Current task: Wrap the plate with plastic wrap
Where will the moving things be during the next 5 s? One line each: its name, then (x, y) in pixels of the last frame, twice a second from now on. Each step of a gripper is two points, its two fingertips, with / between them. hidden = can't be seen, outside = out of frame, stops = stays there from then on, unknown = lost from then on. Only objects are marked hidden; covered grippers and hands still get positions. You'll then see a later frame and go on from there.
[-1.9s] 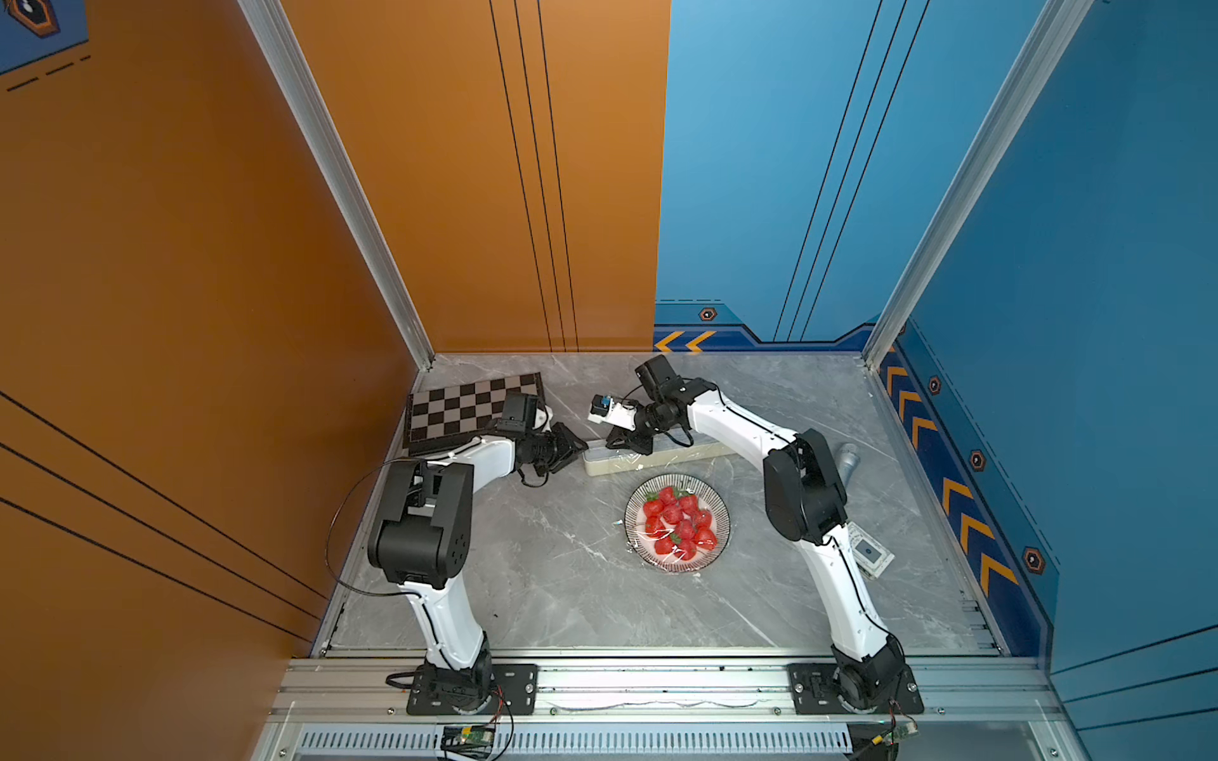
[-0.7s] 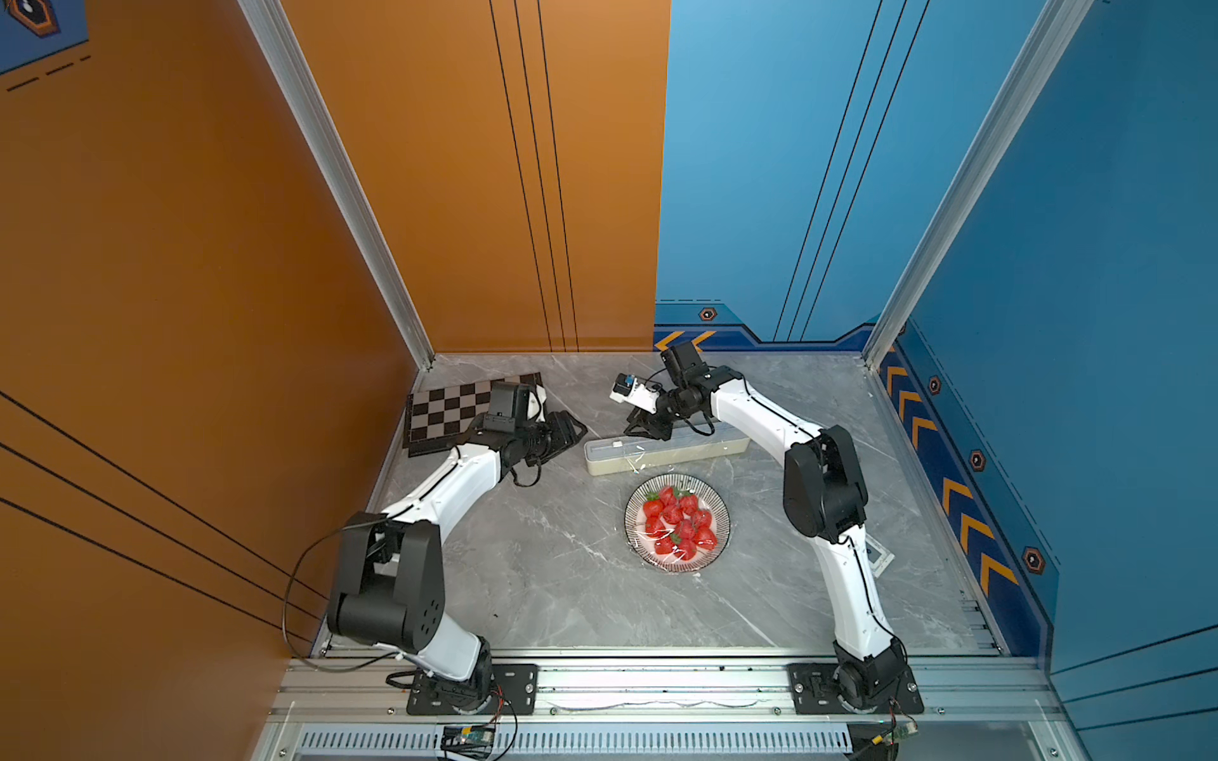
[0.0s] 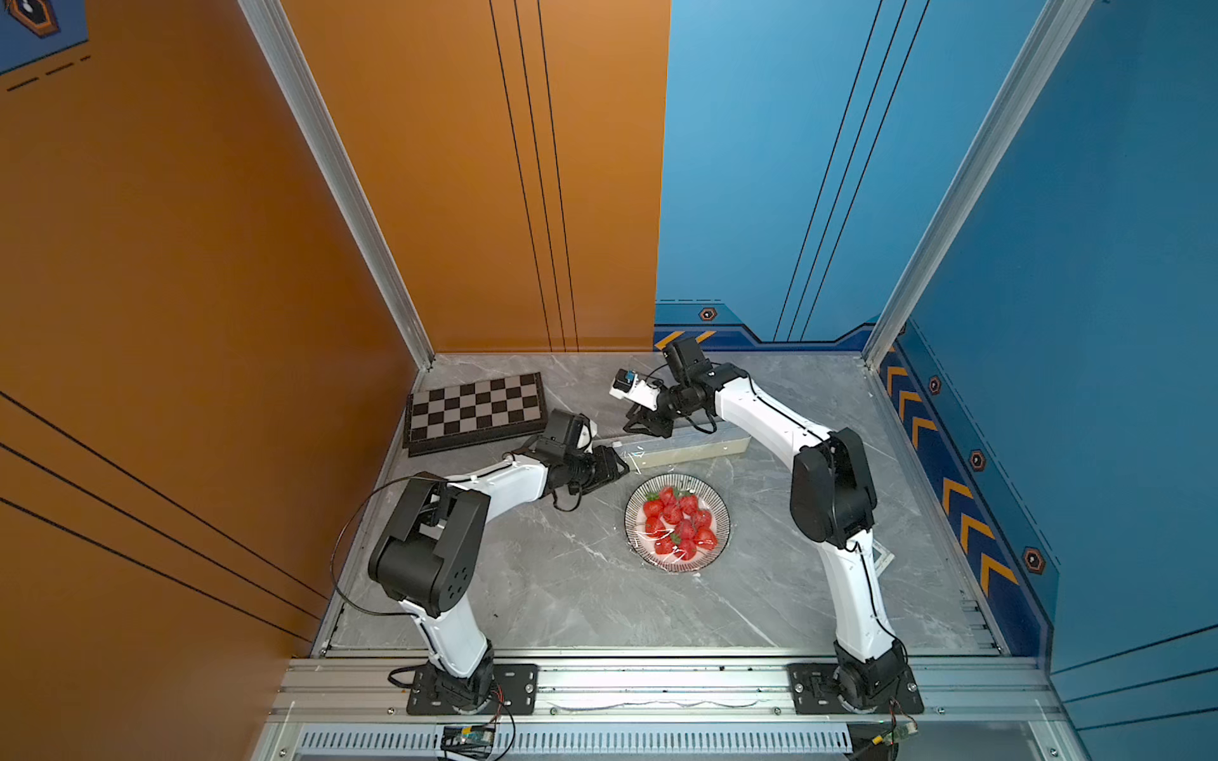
robot's right gripper: (625, 430)/(628, 417) (615, 437)/(617, 426) (609, 449)/(610, 439) (609, 447)/(610, 440) (610, 447)/(611, 440) (610, 446)/(611, 442) (612, 446)/(612, 442) (612, 446)/(612, 442) (616, 446)/(616, 442) (625, 446)/(625, 442) (634, 447)/(634, 444)

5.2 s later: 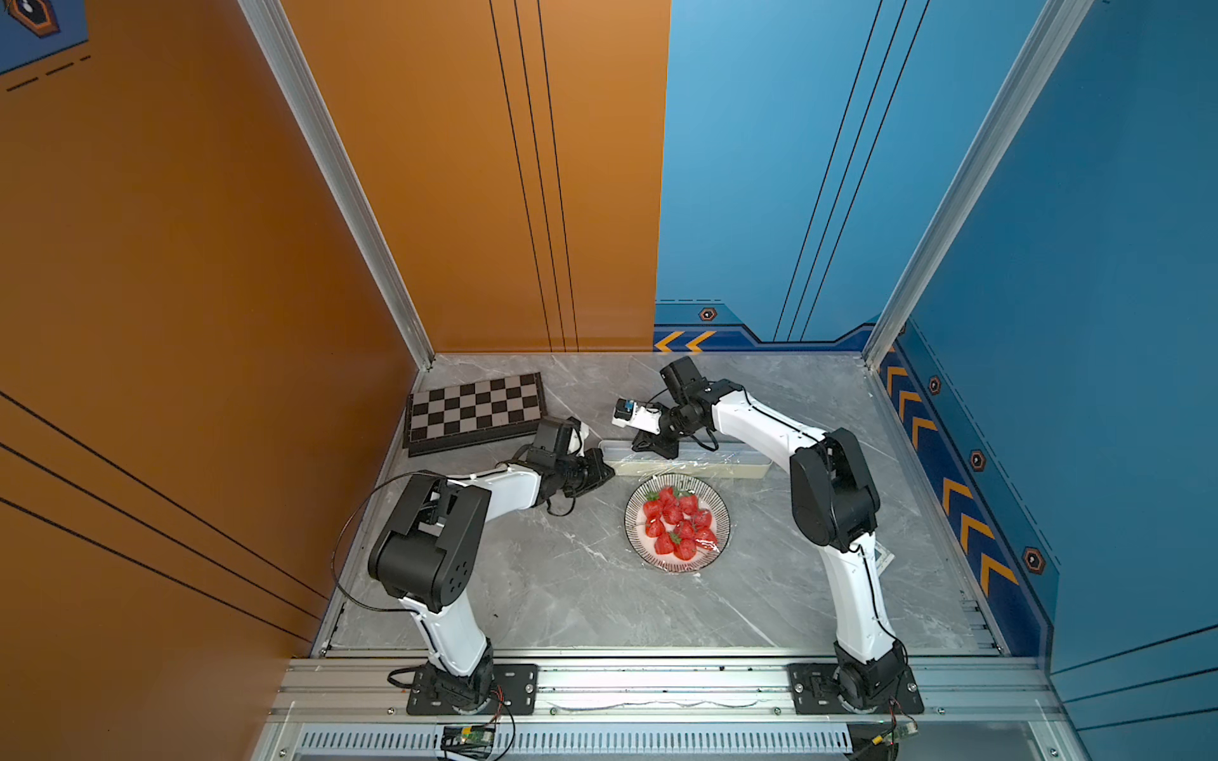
robot's left gripper: (612, 473)/(613, 473) (614, 473)/(614, 473) (613, 475)/(614, 475) (610, 477)/(611, 477) (610, 480)/(610, 480) (609, 482)/(609, 482) (603, 485)/(614, 479) (596, 429)/(624, 417) (600, 445)/(628, 436) stops
robot's right gripper: (636, 448)/(636, 444) (642, 450)/(643, 447) (658, 450)/(659, 446) (684, 449)/(685, 446) (705, 452)/(706, 449) (728, 456)/(729, 452) (738, 456)/(739, 452) stops

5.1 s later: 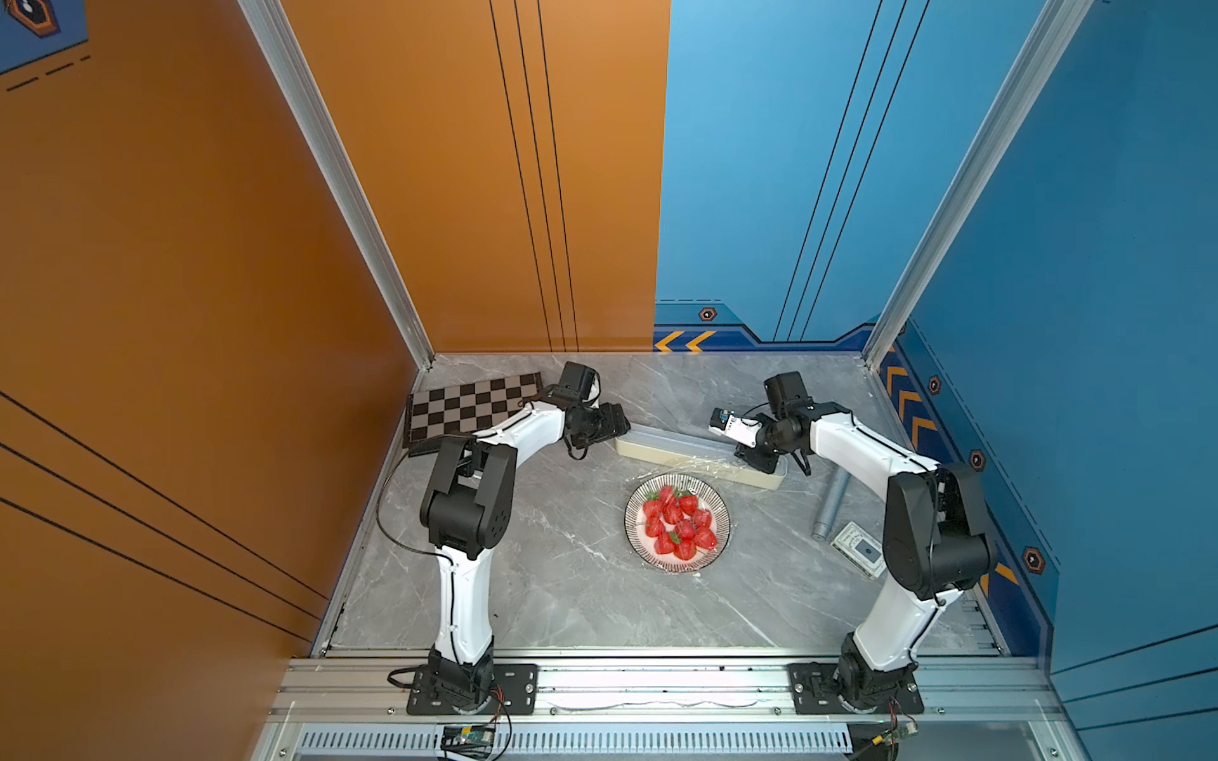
plastic wrap dispenser box: (698, 457) (698, 457) (698, 457) (698, 457) (721, 447) (727, 445) (727, 445) (727, 445) (697, 444) (685, 445) (685, 445)
robot's left gripper: (601, 437)/(629, 427) (600, 437)/(627, 428) (596, 437)/(622, 428) (596, 437)/(622, 428) (579, 446)/(607, 436) (591, 426)/(623, 419) (626, 387)/(663, 382) (646, 400)/(678, 392) (624, 408)/(656, 400) (613, 405)/(648, 403) (707, 448)/(735, 463)
robot's right gripper: (738, 455)/(740, 451) (742, 456)/(743, 452) (757, 459)/(758, 456) (767, 461)/(769, 457) (789, 465)/(791, 461) (786, 464)/(793, 454) (790, 434)/(836, 434) (772, 456)/(810, 478) (740, 445)/(776, 465) (753, 426)/(791, 439) (752, 438)/(783, 448)

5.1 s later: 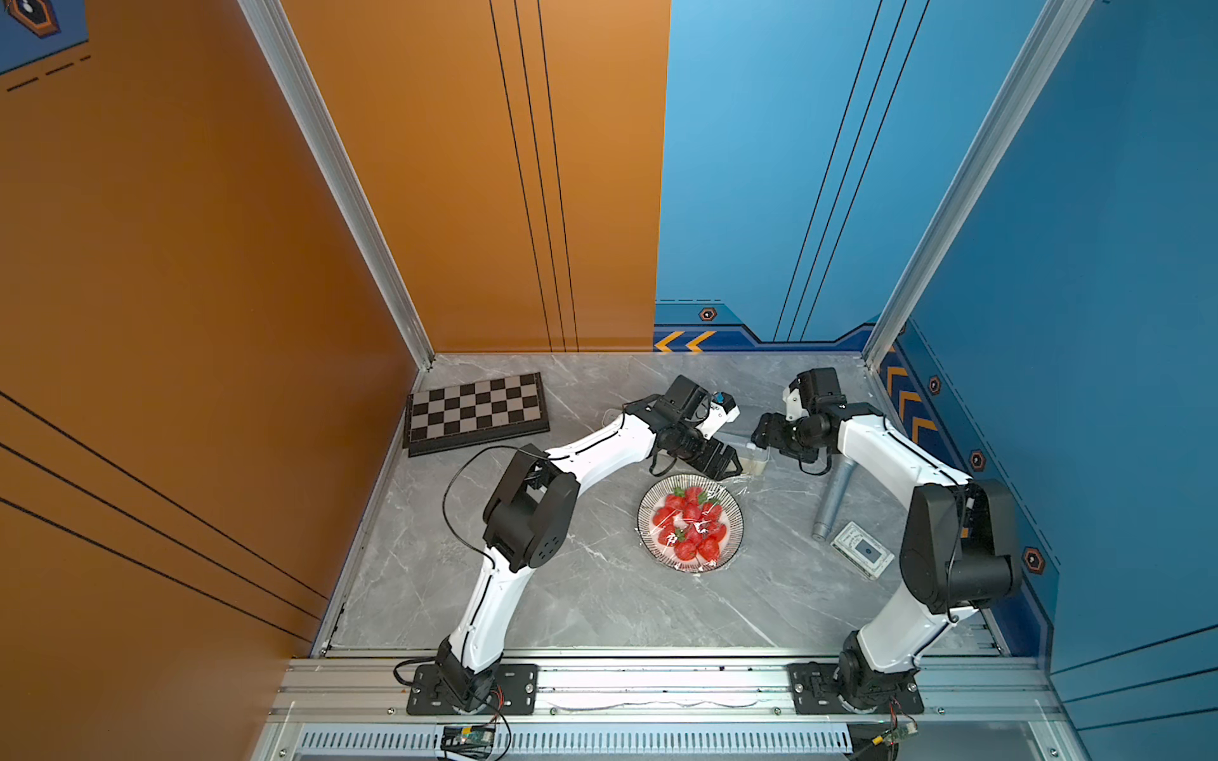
robot's left gripper: (713, 454)/(740, 470) (725, 460)/(748, 476) (733, 471)/(735, 472) (724, 471)/(724, 471) (717, 473)/(717, 474) (710, 472)/(710, 472) (704, 471)/(704, 472) (701, 471)/(701, 471) (688, 478)/(688, 478) stops
robot's right gripper: (752, 438)/(782, 448) (742, 443)/(775, 455) (741, 444)/(771, 455) (745, 444)/(771, 454) (747, 443)/(769, 451) (754, 444)/(769, 451) (756, 445)/(771, 452) (761, 444)/(776, 451) (770, 442)/(789, 451) (745, 474)/(765, 484) (742, 465)/(759, 473)

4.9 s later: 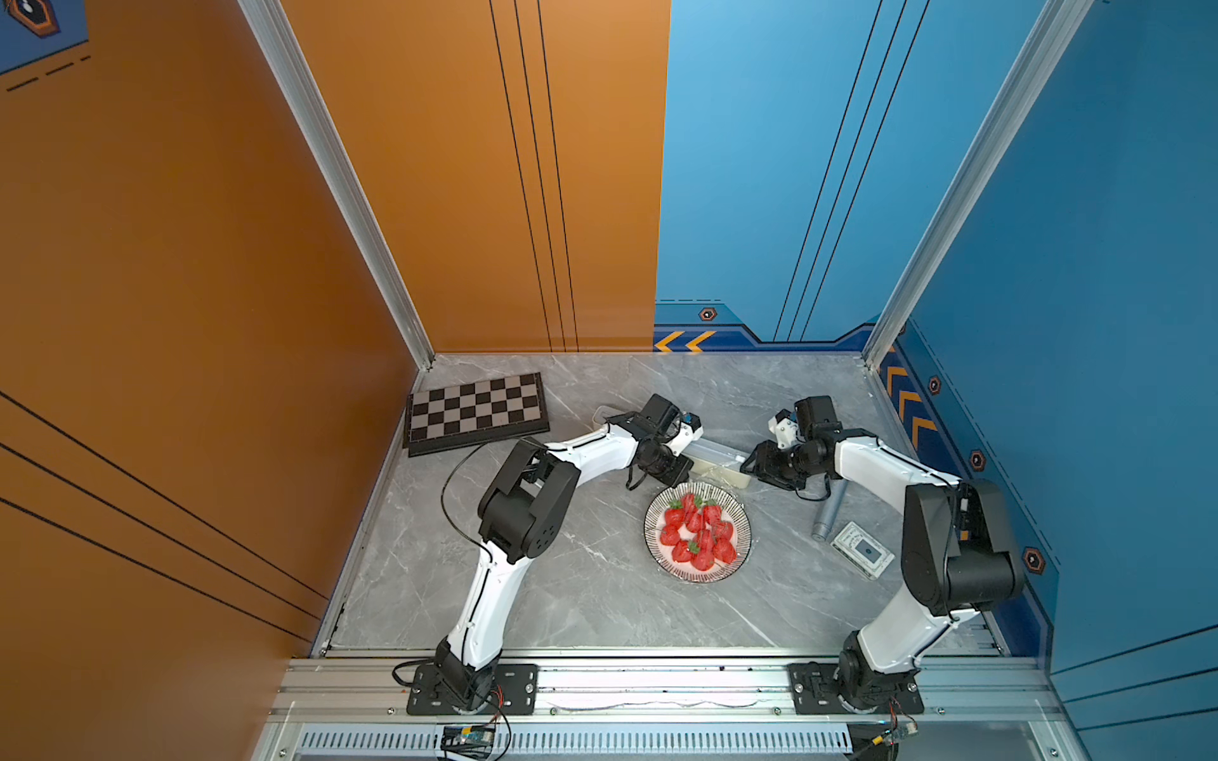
robot's left gripper: (688, 479)/(688, 479) (689, 480)/(689, 480) (689, 481)/(689, 481) (688, 481)/(688, 481) (687, 481)/(688, 481) (682, 483)/(682, 483) (676, 478)/(683, 482) (649, 431)/(670, 441) (613, 494)/(637, 498) (610, 523)/(634, 525) (616, 517)/(640, 518)
robot's right gripper: (742, 470)/(759, 478) (753, 447)/(772, 456) (724, 440)/(748, 451) (729, 441)/(750, 449) (727, 443)/(748, 451) (741, 447)/(758, 454) (754, 443)/(777, 453) (736, 445)/(763, 451) (704, 471)/(722, 475) (725, 483)/(726, 484) (737, 491)/(749, 493)

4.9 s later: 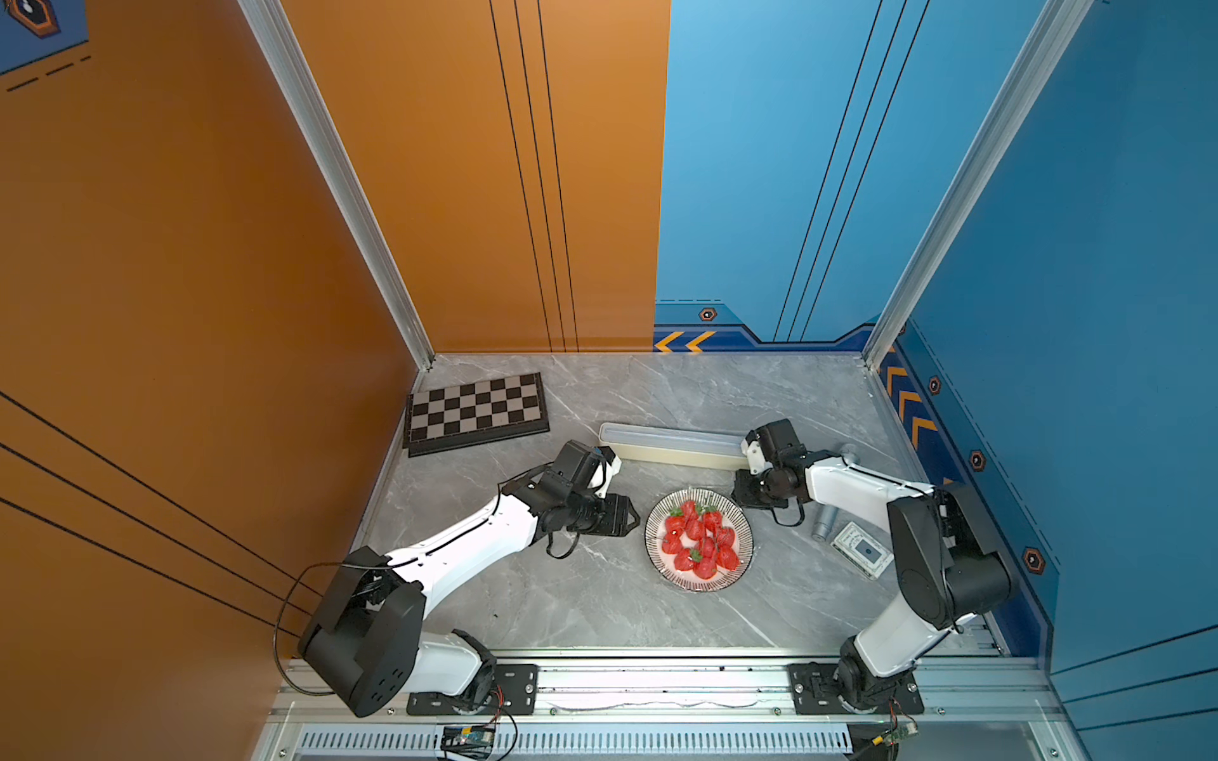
robot's left gripper: (615, 521)/(639, 522) (622, 506)/(647, 504) (644, 536)/(674, 525) (664, 526)/(691, 513) (631, 498)/(659, 484) (640, 538)/(672, 521) (657, 530)/(687, 511) (639, 504)/(667, 485) (644, 525)/(675, 508) (647, 514)/(675, 495) (635, 509)/(664, 491)
robot's right gripper: (733, 497)/(741, 498) (734, 478)/(765, 482) (695, 482)/(727, 485) (705, 507)/(736, 518) (726, 498)/(756, 515) (719, 497)/(753, 515) (703, 503)/(736, 520) (711, 509)/(744, 531) (709, 506)/(744, 524) (699, 509)/(729, 532) (721, 516)/(751, 540)

